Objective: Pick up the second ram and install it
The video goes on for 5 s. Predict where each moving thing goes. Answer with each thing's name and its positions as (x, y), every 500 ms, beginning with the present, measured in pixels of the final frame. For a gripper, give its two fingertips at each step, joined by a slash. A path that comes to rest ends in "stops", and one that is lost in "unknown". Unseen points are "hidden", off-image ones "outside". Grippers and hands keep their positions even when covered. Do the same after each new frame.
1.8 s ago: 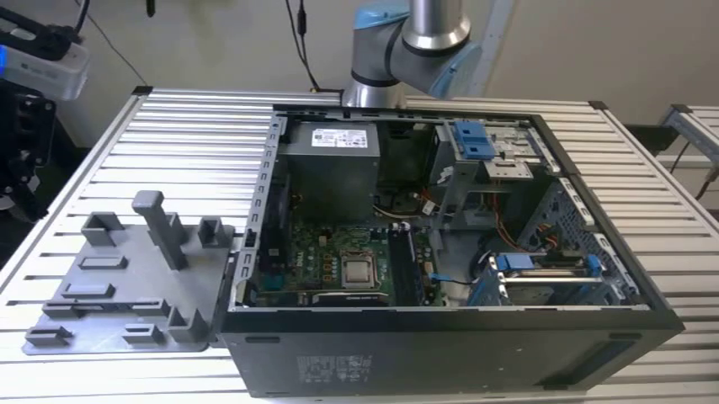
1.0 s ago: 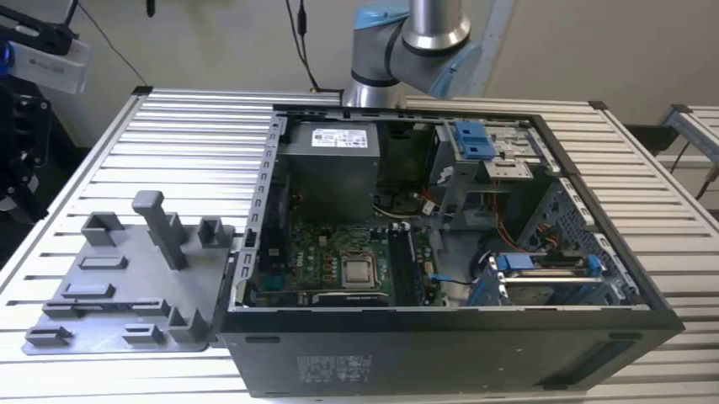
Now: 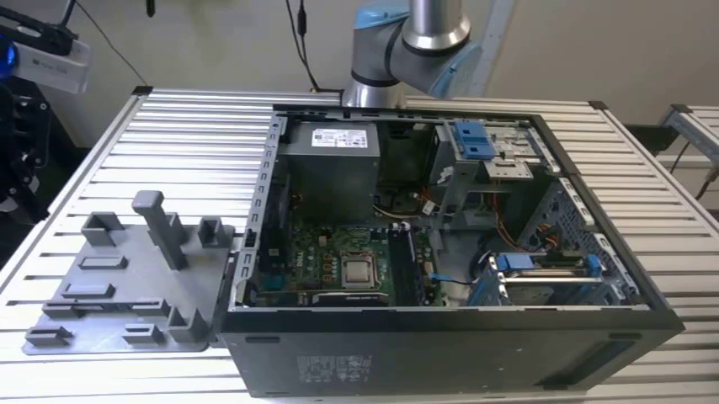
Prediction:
gripper: (35, 222)/(34, 222) (39, 219)/(38, 219) (41, 217)/(40, 217) (43, 214)/(38, 221) (49, 207)/(30, 228) (52, 204)/(28, 231) (54, 208)/(31, 234) (58, 214)/(36, 240) (60, 218)/(40, 244) (62, 222)/(43, 248) (64, 225)/(46, 251)

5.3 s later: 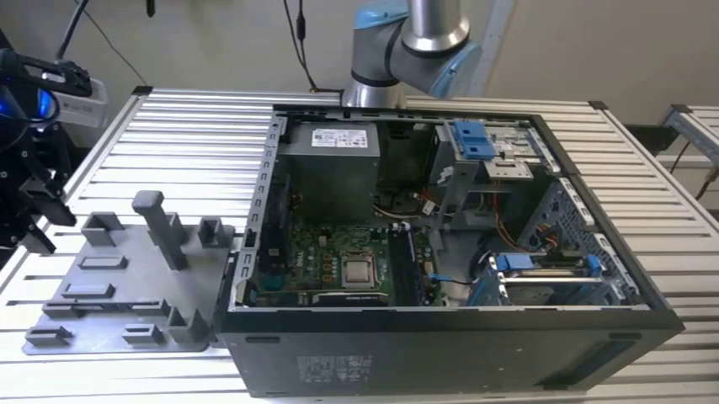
gripper: (65, 227)/(47, 253) (66, 229)/(49, 256) (67, 231)/(50, 257) (68, 233)/(51, 259) (69, 235)/(53, 261) (70, 238)/(55, 264) (72, 241)/(58, 267) (74, 244)/(60, 270) (75, 248)/(62, 274) (77, 252)/(64, 277) (79, 256)/(66, 281)

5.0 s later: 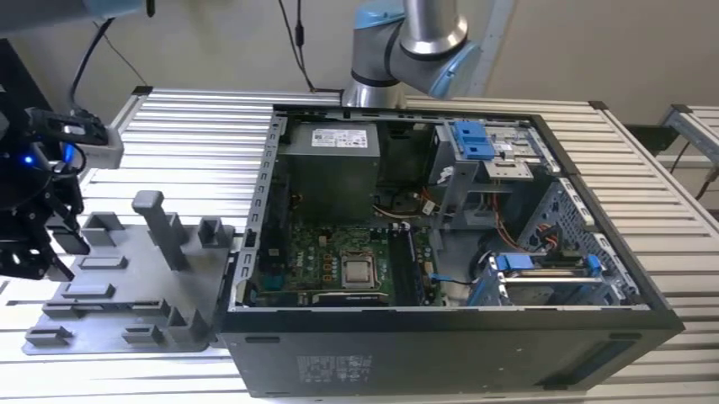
gripper: (79, 256)/(66, 281) (82, 259)/(69, 285) (84, 263)/(72, 288) (88, 267)/(76, 292) (91, 270)/(79, 295) (94, 273)/(82, 298) (96, 275)/(84, 300) stops

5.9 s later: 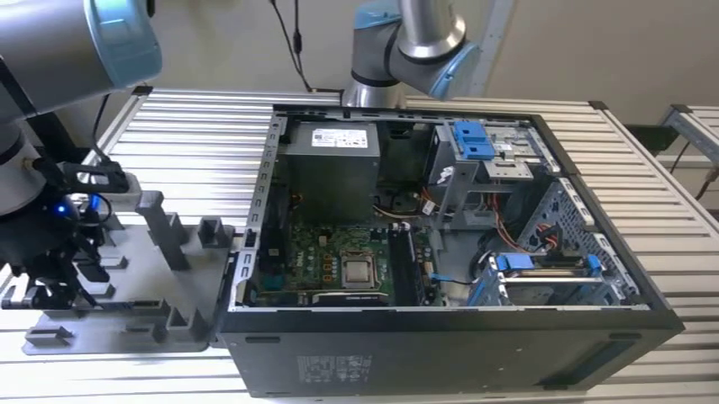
gripper: (100, 283)/(89, 308) (99, 287)/(89, 312) (101, 290)/(91, 314) (102, 292)/(93, 316) (103, 293)/(94, 317) (105, 295)/(96, 319) (105, 296)/(96, 320) (104, 299)/(98, 317) (103, 304)/(100, 312) stops

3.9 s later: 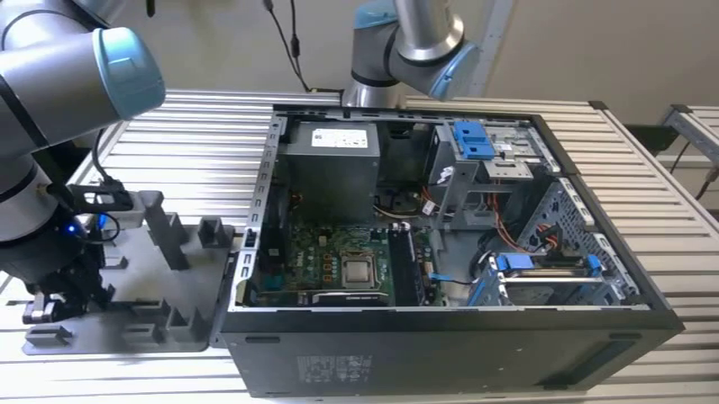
RAM stick: (106, 306) (106, 306) (106, 305) (106, 305) (106, 305) (104, 303) (103, 301) (101, 297) (99, 294) (97, 291) (94, 288)
gripper: (103, 304)/(100, 312) (102, 305)/(100, 311) (102, 307)/(101, 309) (102, 307)/(101, 309) (102, 306)/(101, 309) (100, 304)/(99, 307) (97, 302)/(96, 305) (94, 299)/(93, 302) (91, 296)/(90, 298) (88, 291)/(86, 294) (84, 287)/(83, 290)

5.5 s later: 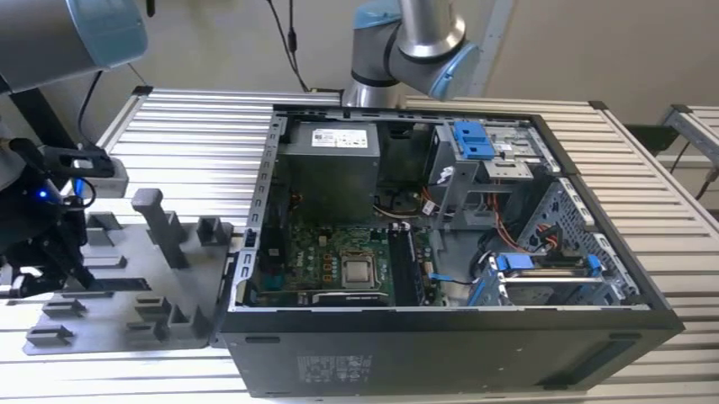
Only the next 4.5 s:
RAM stick: (92, 285) (90, 283) (86, 279) (83, 275) (80, 270) (78, 267) (75, 264) (73, 261) (70, 259) (67, 257)
gripper: (83, 286)/(82, 289) (81, 283)/(80, 286) (77, 279)/(76, 282) (74, 275)/(72, 278) (70, 271)/(68, 274) (67, 268)/(66, 271) (65, 265)/(63, 268) (62, 261)/(60, 264) (59, 259)/(58, 262) (58, 257)/(56, 260)

